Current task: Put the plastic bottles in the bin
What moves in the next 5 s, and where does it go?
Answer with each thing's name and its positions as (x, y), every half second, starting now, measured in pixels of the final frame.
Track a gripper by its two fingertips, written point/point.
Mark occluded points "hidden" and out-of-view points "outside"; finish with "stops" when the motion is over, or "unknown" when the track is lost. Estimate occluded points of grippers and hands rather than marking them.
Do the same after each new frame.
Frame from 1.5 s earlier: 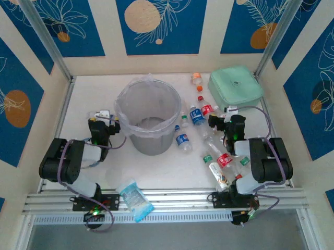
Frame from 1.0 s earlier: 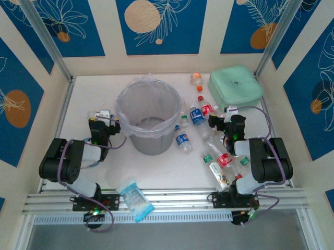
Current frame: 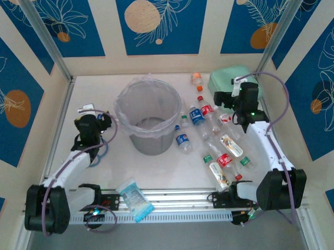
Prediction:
white-capped bottle with red and white label: (229, 124) (227, 123) (226, 122) (225, 117) (216, 93) (185, 81) (161, 96) (149, 107) (148, 116) (147, 121) (147, 123)
robot's left gripper: (84, 118)/(103, 113) (71, 116)/(90, 108) (103, 96)/(116, 94) (114, 100)/(124, 100) (118, 104)/(126, 104) (119, 102)/(126, 102) stops
robot's right gripper: (220, 94)/(239, 94) (231, 123)/(246, 123) (223, 128)/(237, 128) (223, 124)/(232, 124) (225, 100)/(234, 100) (170, 93)/(177, 91) (151, 110)/(158, 106) (152, 118)/(161, 114) (148, 114)/(161, 107) (154, 104)/(165, 98) (150, 124)/(154, 121)

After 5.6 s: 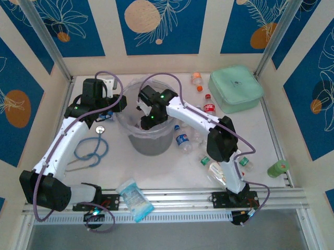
tea bottle with green neck band: (218, 171) (218, 171) (218, 171) (218, 172) (218, 173) (214, 174) (215, 173) (198, 127) (178, 92) (145, 104) (144, 120)
robot's right gripper: (147, 130)/(152, 126) (154, 106)/(163, 100) (207, 143)/(221, 140) (207, 171)/(226, 168) (205, 170)/(224, 168) (202, 168)/(220, 167) (205, 165)/(215, 165) (205, 124)/(216, 125) (169, 81)/(178, 80) (139, 95)/(148, 95) (140, 120)/(149, 120)

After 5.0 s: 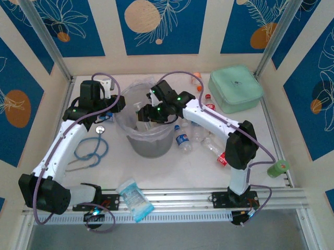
tea bottle with green neck band: (144, 120) (144, 125) (140, 129) stops
tea bottle with green neck band: hidden hidden (235, 147) (235, 147) (235, 147) (235, 147) (235, 147) (236, 146) (237, 129) (216, 107) (182, 89)
robot's right gripper: (140, 120)/(149, 120) (142, 124)/(150, 124) (136, 122)/(151, 119) (158, 106)/(175, 101) (210, 117)/(228, 118) (221, 139)/(241, 137) (221, 139)/(239, 136) (225, 138)/(237, 137) (233, 116)/(244, 115) (221, 82)/(232, 82) (185, 72)/(193, 70)

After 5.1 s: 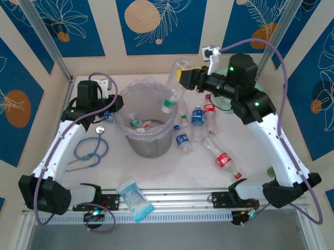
tea bottle with green neck band: (175, 85) (147, 110) (145, 124) (146, 125) stops
robot's right gripper: (178, 73)/(186, 70) (141, 96)/(149, 93) (137, 116)/(146, 113) (139, 120)/(148, 117) (136, 118)/(149, 113) (147, 106)/(162, 98) (204, 106)/(222, 106) (207, 145)/(223, 140) (206, 147)/(218, 141) stops

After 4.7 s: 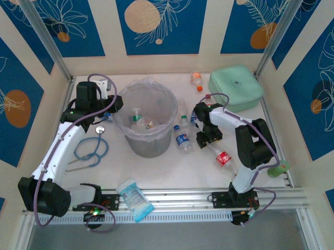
tea bottle with green neck band: (147, 127) (147, 127) (147, 127) (147, 127) (149, 126) (154, 127) stops
red-capped cola bottle: (221, 156) (224, 153) (212, 107) (167, 95) (140, 102) (137, 120) (141, 130) (140, 133) stops
robot's right gripper: (205, 147)/(215, 142) (208, 141)/(217, 136) (207, 92)/(218, 90) (165, 68)/(172, 66) (131, 87)/(138, 84) (129, 107)/(136, 106) (130, 114)/(144, 110) (141, 102)/(159, 93) (189, 94)/(210, 91) (204, 103)/(223, 102) (203, 102)/(216, 101)

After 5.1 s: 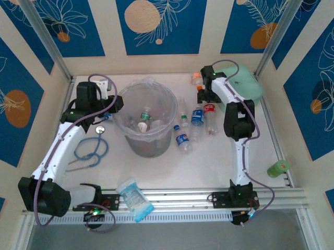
red-capped cola bottle: (210, 115) (209, 115) (216, 101) (205, 84) (180, 82) (167, 101) (153, 120) (148, 128) stops
robot's right gripper: (203, 103)/(215, 102) (204, 102)/(212, 102) (212, 88)/(219, 88) (217, 59)/(223, 61) (171, 62)/(174, 60) (137, 95)/(141, 91) (135, 110)/(139, 107) (140, 117)/(144, 115) (134, 120)/(149, 111) (142, 106)/(160, 95) (194, 76)/(215, 76)

